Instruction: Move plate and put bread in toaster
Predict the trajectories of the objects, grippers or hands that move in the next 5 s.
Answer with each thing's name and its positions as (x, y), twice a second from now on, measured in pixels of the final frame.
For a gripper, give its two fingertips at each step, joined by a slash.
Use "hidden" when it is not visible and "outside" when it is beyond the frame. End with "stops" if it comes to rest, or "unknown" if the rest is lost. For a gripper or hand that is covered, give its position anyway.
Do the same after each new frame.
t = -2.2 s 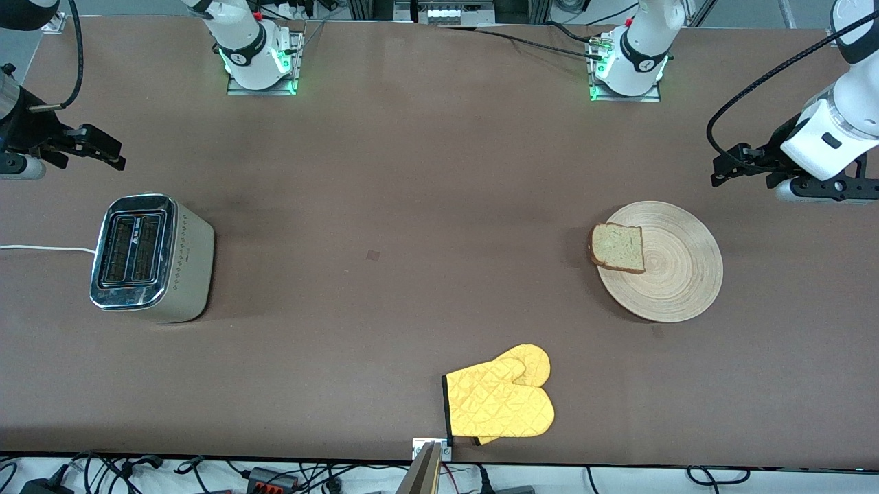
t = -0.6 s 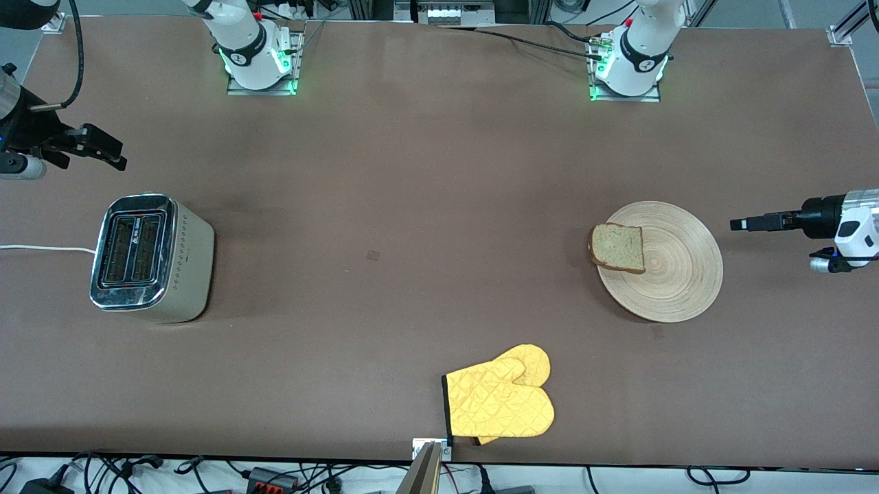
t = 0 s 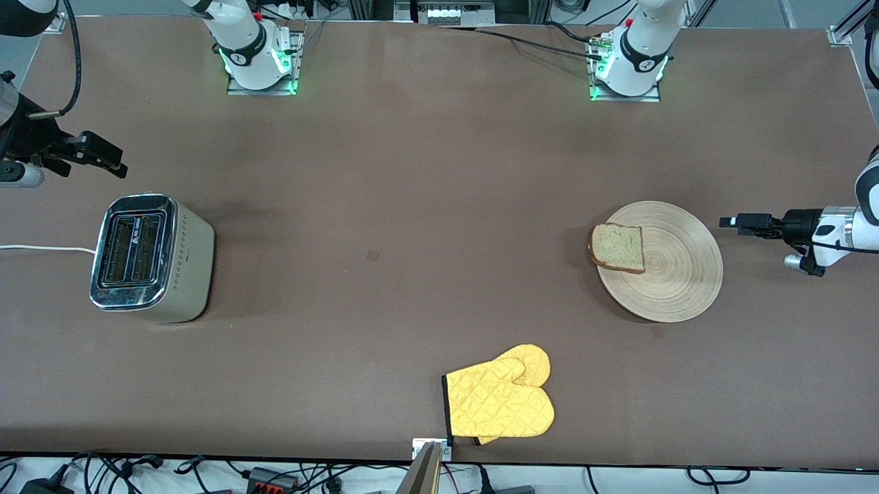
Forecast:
round wooden plate: (659, 261) (659, 261) (659, 261) (659, 261) (641, 260) (601, 257) (518, 250) (452, 247) (409, 247) (397, 247) (397, 248)
slice of bread: (617, 247) (617, 247) (617, 247) (615, 248) (597, 248) (556, 243) (476, 230) (410, 227) (367, 230) (356, 233) (358, 233)
robot's left gripper: (720, 223)/(737, 231) (708, 234)/(720, 237) (697, 237)/(706, 238) (696, 237)/(703, 238) (692, 231)/(693, 231) (655, 233)/(656, 234) (578, 232)/(578, 232) (508, 226)/(508, 226) (455, 223)/(456, 224) (448, 224)/(449, 225) (445, 222)/(448, 223)
robot's right gripper: (69, 172)/(121, 173) (80, 178)/(132, 178) (124, 198)/(174, 194) (158, 217)/(207, 209) (183, 221)/(229, 211) (184, 221)/(230, 211) (187, 210)/(232, 200) (183, 211)/(228, 202) (222, 223)/(264, 215) (235, 226)/(277, 224) (259, 222)/(296, 223)

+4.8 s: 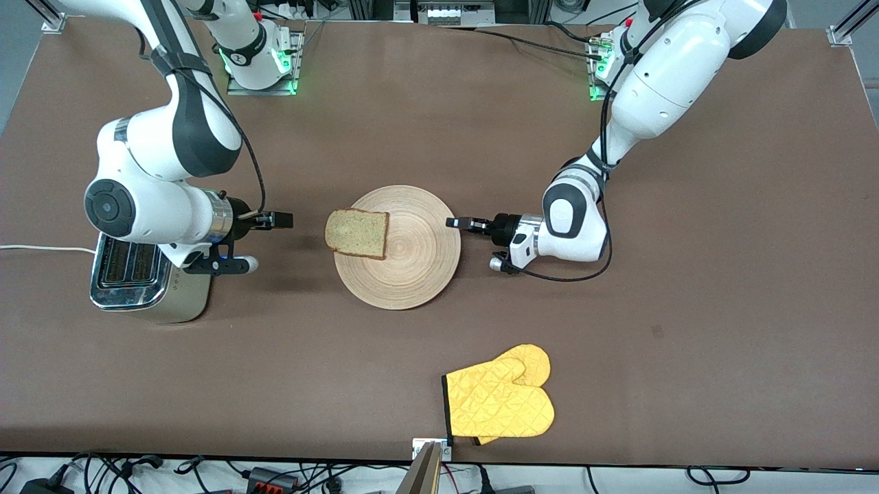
slice of bread: (357, 233) (360, 232) (364, 231) (364, 231) (364, 231) (364, 231) (364, 231) (365, 232) (363, 233) (360, 233) (329, 242)
robot's left gripper: (446, 222)/(447, 223) (448, 226)/(453, 228) (494, 230)/(499, 232) (588, 225)/(593, 228) (675, 218)/(688, 223) (723, 206)/(756, 216) (685, 202)/(732, 209) (686, 203)/(734, 204) (702, 208)/(751, 208) (713, 203)/(763, 203) (715, 202)/(766, 201)
robot's right gripper: (249, 223)/(289, 222) (268, 220)/(303, 223) (292, 220)/(321, 228) (309, 220)/(335, 230) (314, 216)/(341, 226) (321, 214)/(347, 224) (333, 216)/(346, 221) (336, 217)/(345, 221) (339, 219)/(343, 221) (339, 217)/(342, 218) (306, 224)/(309, 224)

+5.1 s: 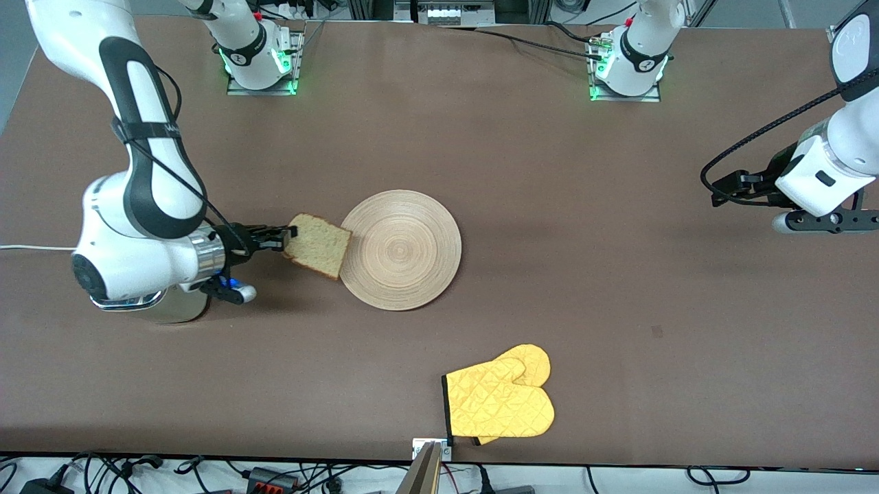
slice of bread: (317, 246) (231, 239) (135, 236) (104, 233) (119, 237) (124, 237) (129, 239) (134, 249) stops
robot's right gripper: (291, 229)/(293, 229) (200, 218)/(204, 219) (91, 213)/(96, 213) (71, 212)/(77, 213) (89, 217)/(93, 218) (96, 215)/(100, 215) (101, 222)/(105, 222) (115, 233)/(129, 234) (82, 228)/(134, 234) (68, 219)/(122, 223) (52, 225)/(108, 229)

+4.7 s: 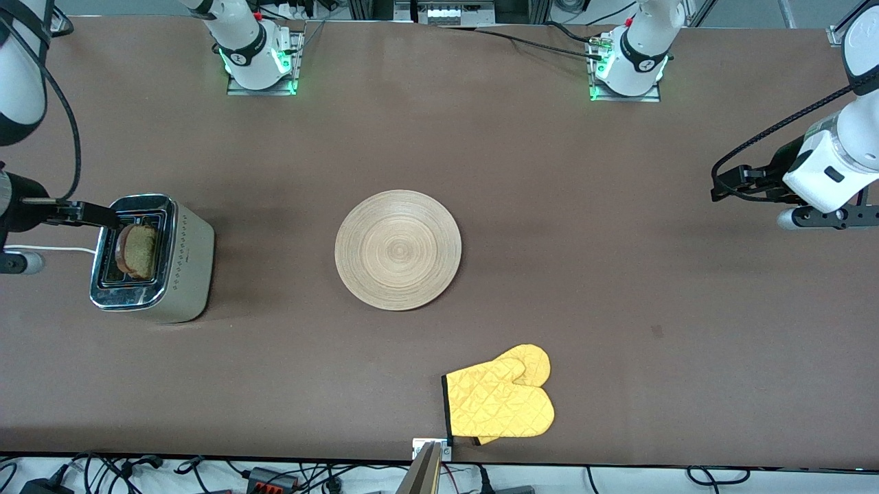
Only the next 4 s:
robot's right gripper: (59, 219)/(114, 223) (55, 233)/(110, 236) (59, 227)/(113, 228) (60, 227)/(114, 227) (45, 221)/(100, 221) (48, 222)/(102, 222) (66, 205)/(118, 206) (64, 191)/(116, 192) (62, 187)/(114, 187)

